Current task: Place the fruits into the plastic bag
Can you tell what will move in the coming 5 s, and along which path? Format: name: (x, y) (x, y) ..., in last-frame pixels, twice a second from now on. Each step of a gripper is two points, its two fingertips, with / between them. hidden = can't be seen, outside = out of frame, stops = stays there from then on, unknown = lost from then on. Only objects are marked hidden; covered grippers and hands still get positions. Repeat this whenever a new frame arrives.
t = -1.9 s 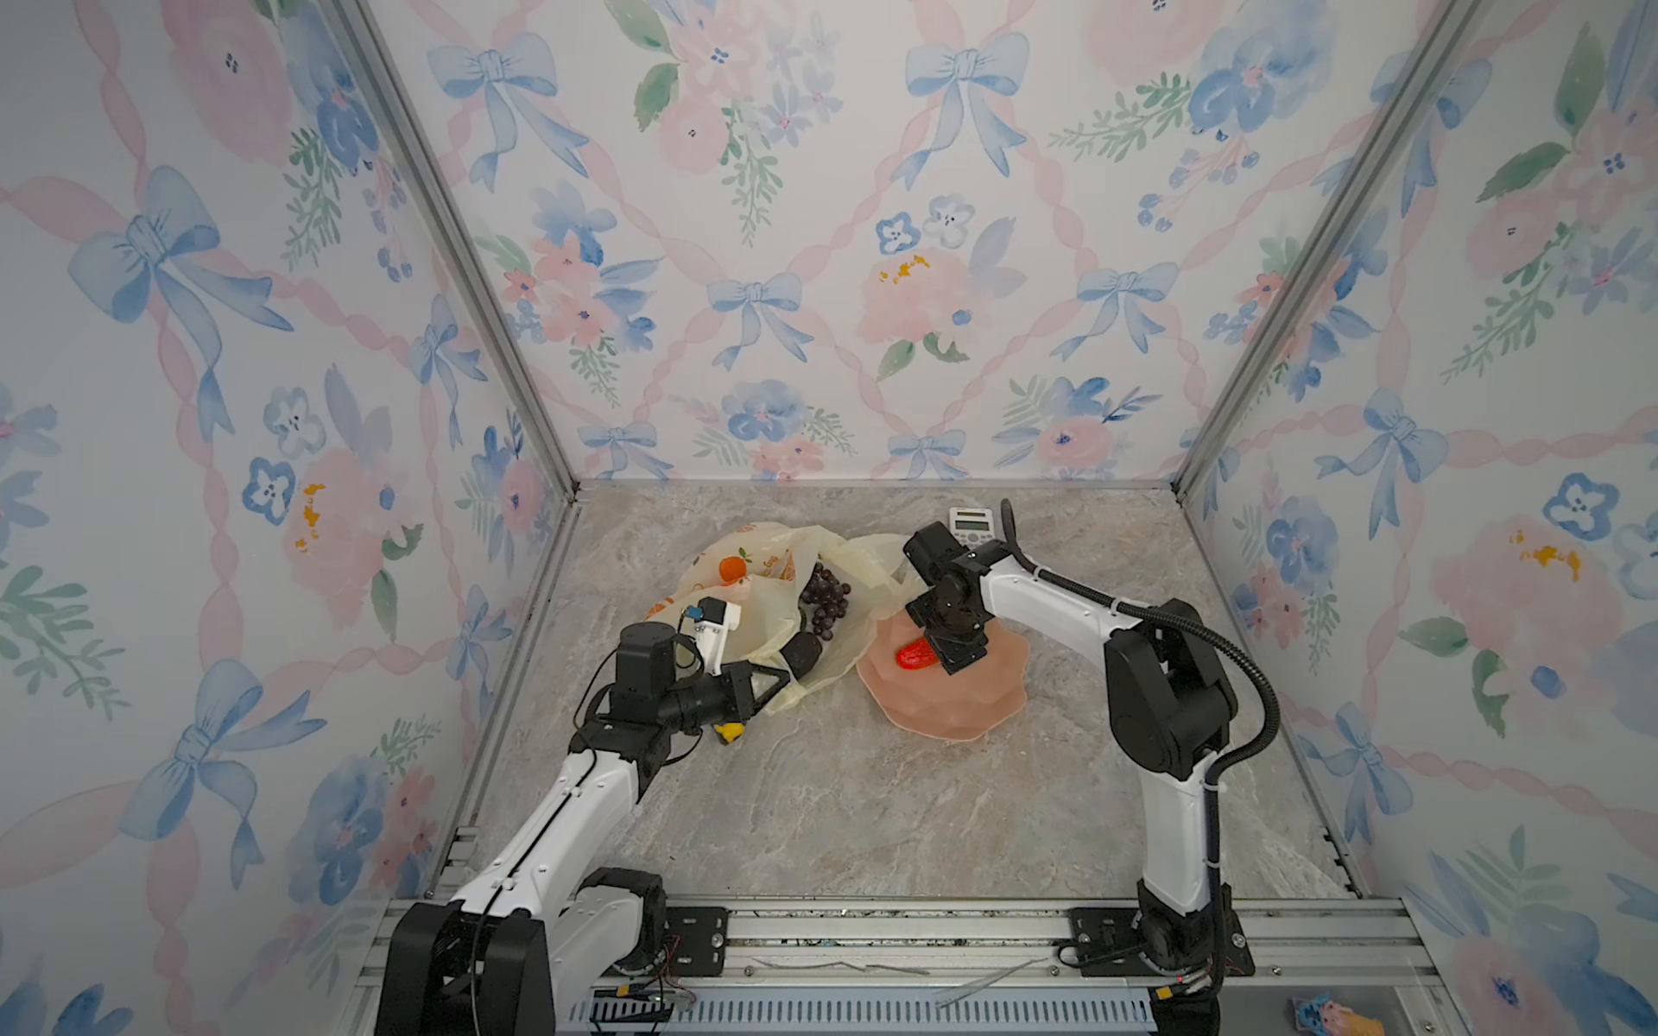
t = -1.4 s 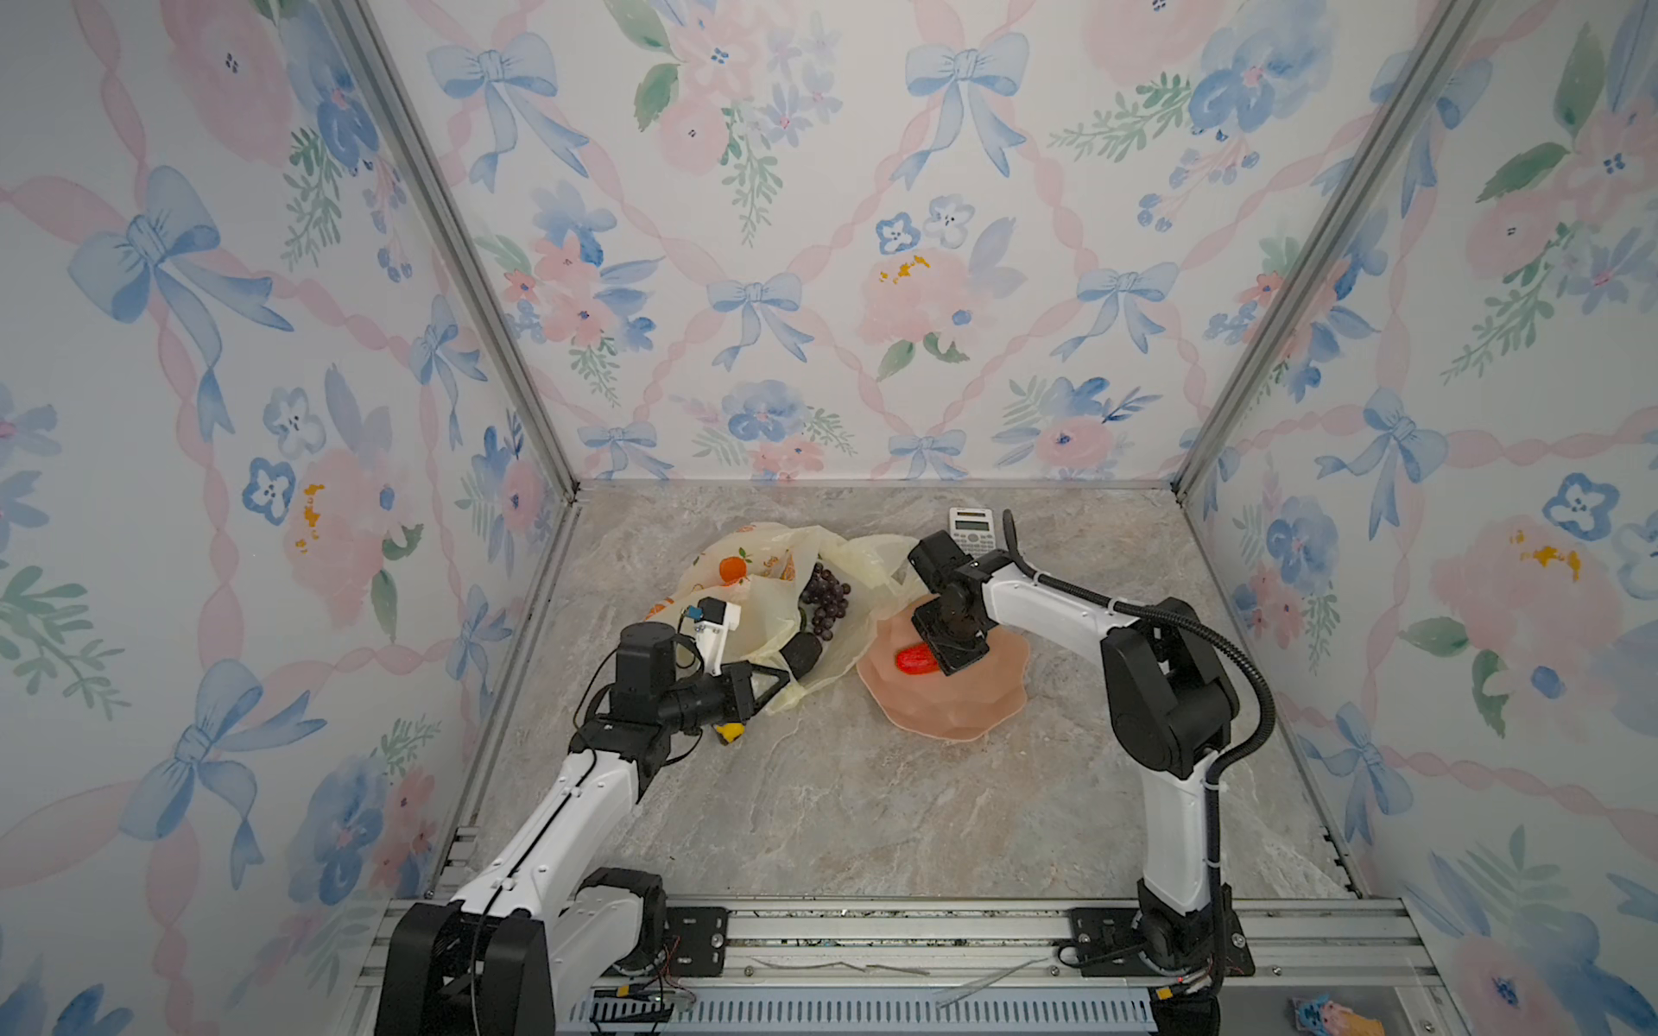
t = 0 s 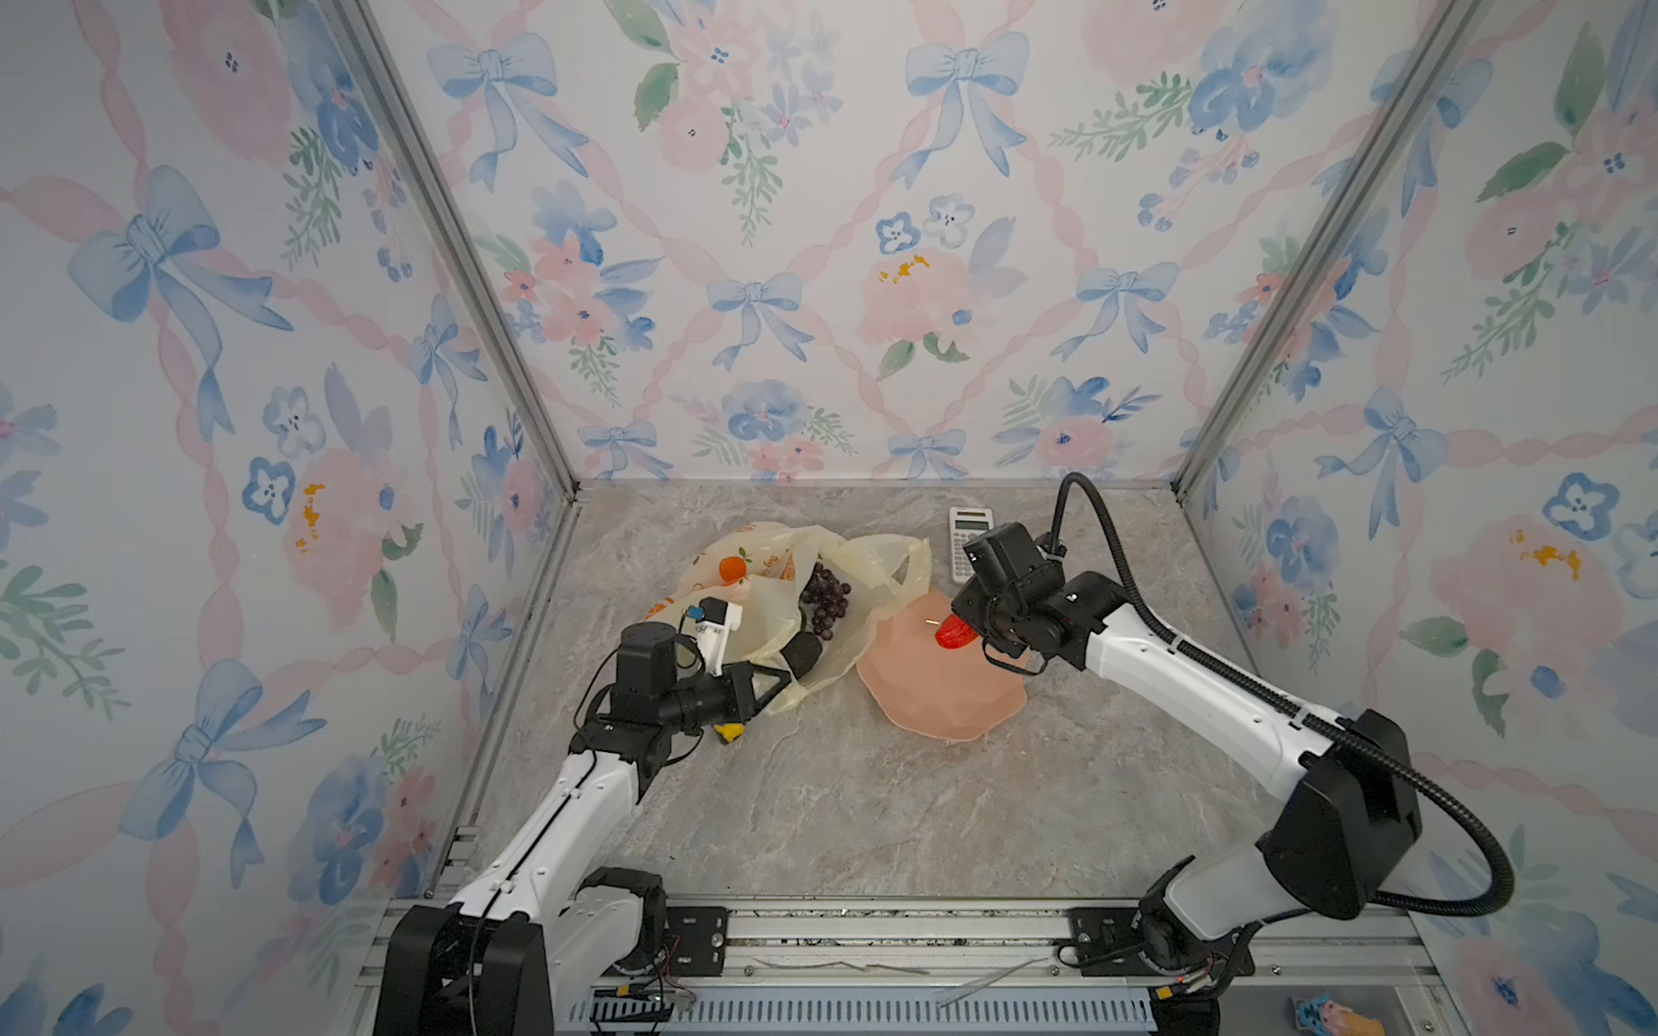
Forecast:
red-yellow mango: (966, 622) (932, 570) (876, 564) (831, 601) (802, 622) hidden hidden hidden hidden hidden hidden
robot's right gripper: (963, 600)/(983, 617) (923, 562)/(944, 568) (845, 547)/(864, 547) (807, 593)/(825, 597) (779, 610)/(793, 618) (738, 613)/(752, 622) (703, 619)/(720, 629) (686, 621)/(725, 642) (715, 630)/(759, 645) (773, 620)/(830, 618) (877, 639)/(938, 610)

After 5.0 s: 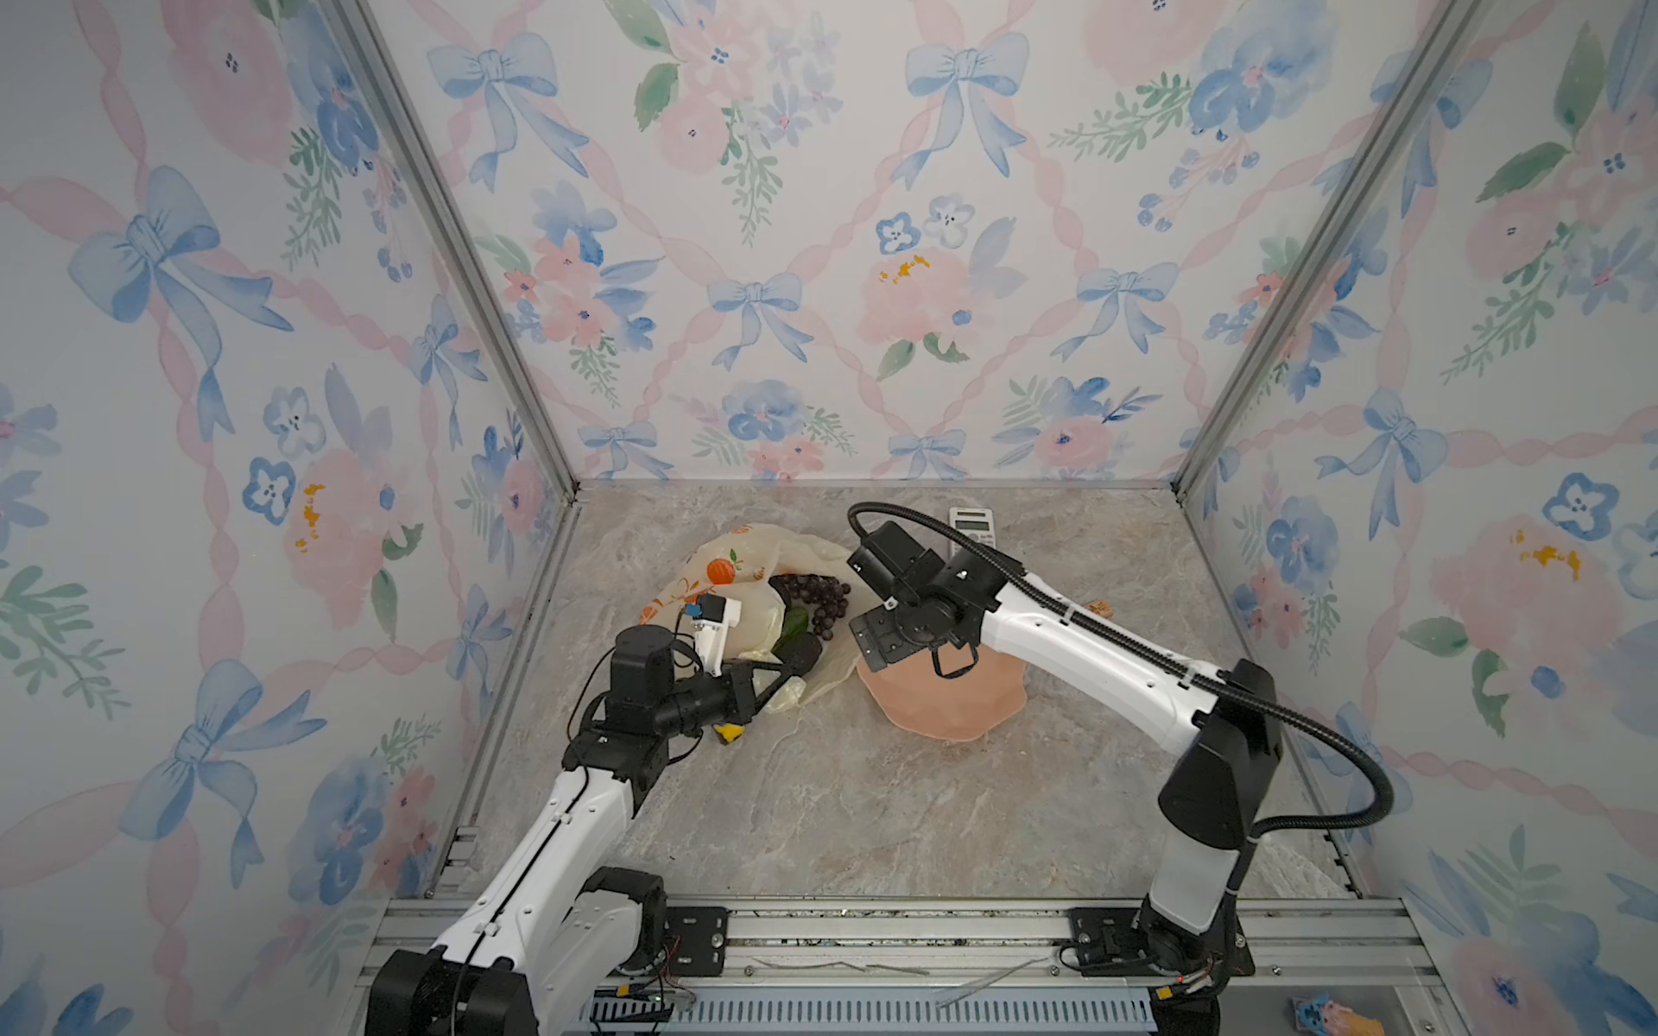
red-yellow mango: hidden hidden hidden hidden (746, 598) (768, 565) hidden hidden (805, 520) (829, 554) hidden
pale yellow plastic bag: (775, 609) (775, 609) (775, 609) (775, 609) (769, 580) (768, 547) (821, 532) (830, 514) (796, 500) (813, 539) (818, 550)
dark avocado: (800, 653) (800, 653) (800, 653) (800, 653) (795, 616) hidden hidden hidden hidden hidden hidden
robot's left gripper: (790, 672)/(790, 672) (790, 672)/(790, 672) (788, 672)/(788, 672) (786, 671)/(786, 671) (720, 609)/(720, 609) (663, 513)/(663, 513) (729, 408)/(729, 408) (738, 390)/(738, 390) (743, 417)/(743, 417) (767, 458)/(767, 458) (835, 470)/(835, 470)
robot's right gripper: (870, 641)/(930, 612) (900, 590)/(956, 577) (881, 591)/(918, 583) (902, 587)/(902, 586) (876, 497)/(877, 497) (852, 450)/(852, 450) (852, 378)/(853, 378) (871, 372)/(872, 372) (867, 382)/(868, 382) (875, 429)/(875, 429) (846, 429)/(847, 429)

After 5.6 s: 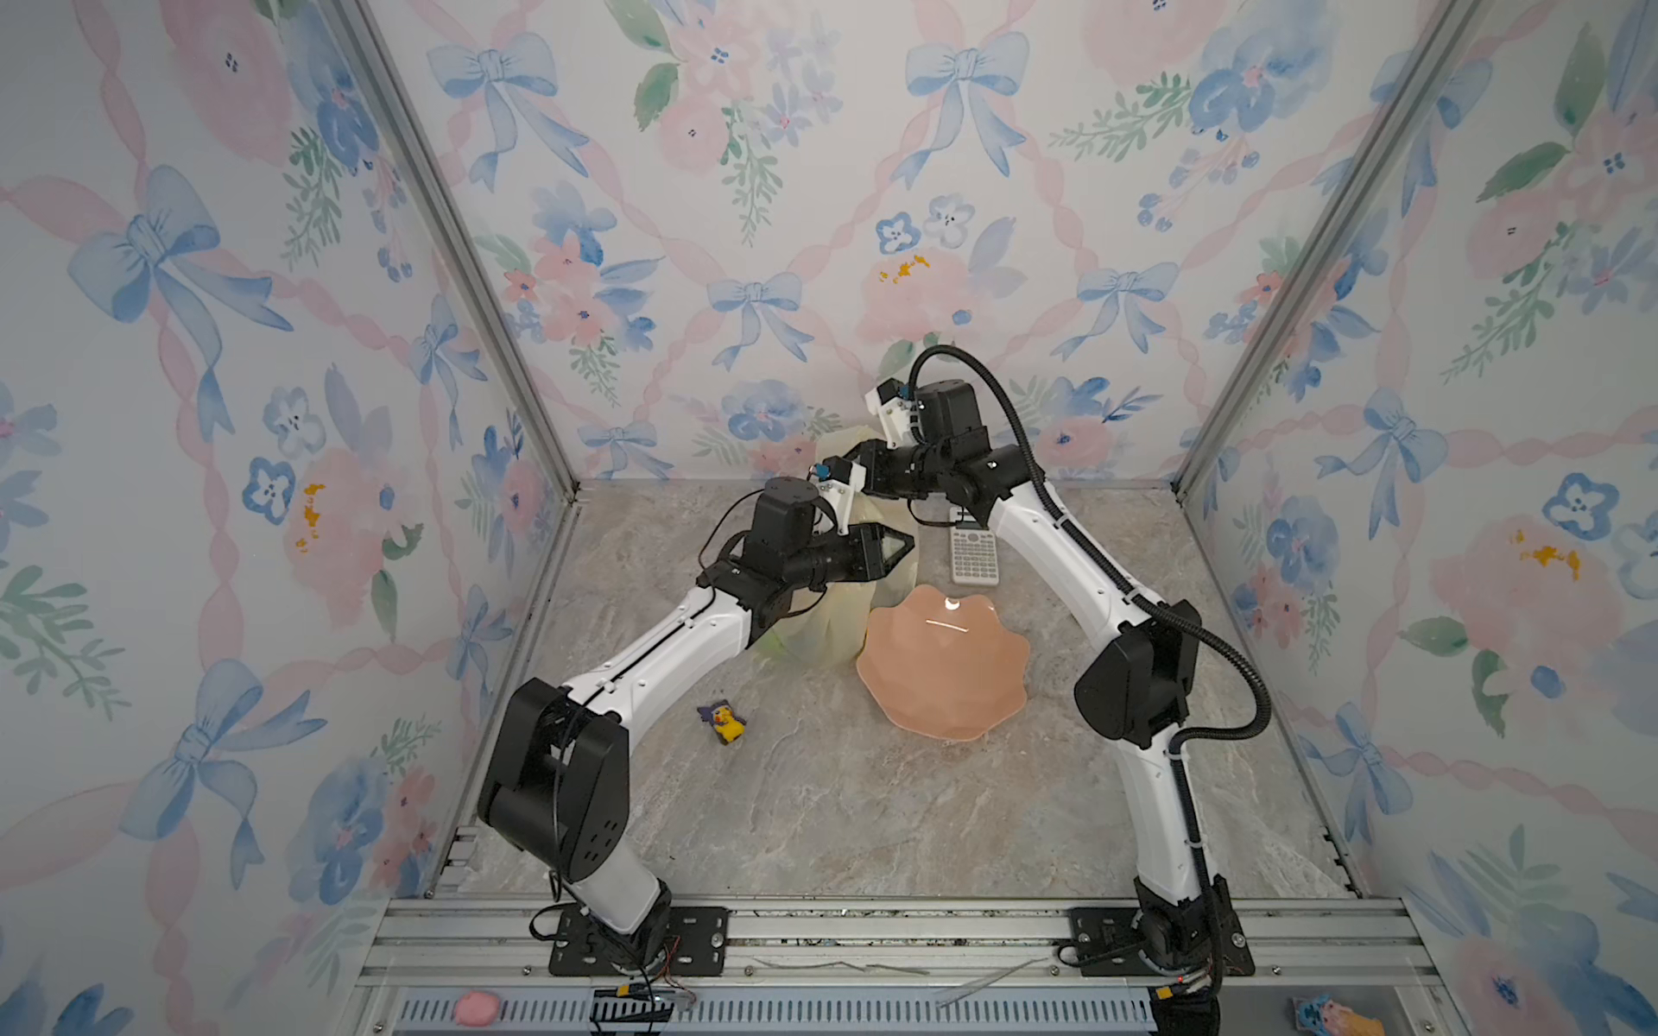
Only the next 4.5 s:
robot's left gripper: (896, 544)/(913, 543) (842, 528)/(895, 533) (707, 507)/(770, 509) (628, 581)/(699, 569) (592, 658)/(661, 638) (620, 653)/(683, 641) (631, 634)/(693, 627) stops
robot's right gripper: (828, 471)/(840, 474) (877, 456)/(917, 459) (997, 476)/(1053, 480) (1114, 567)/(1194, 559) (1078, 626)/(1143, 623) (1070, 621)/(1130, 620) (1064, 623)/(1122, 620) (1062, 635)/(1120, 634) (1064, 617)/(1123, 618) unknown

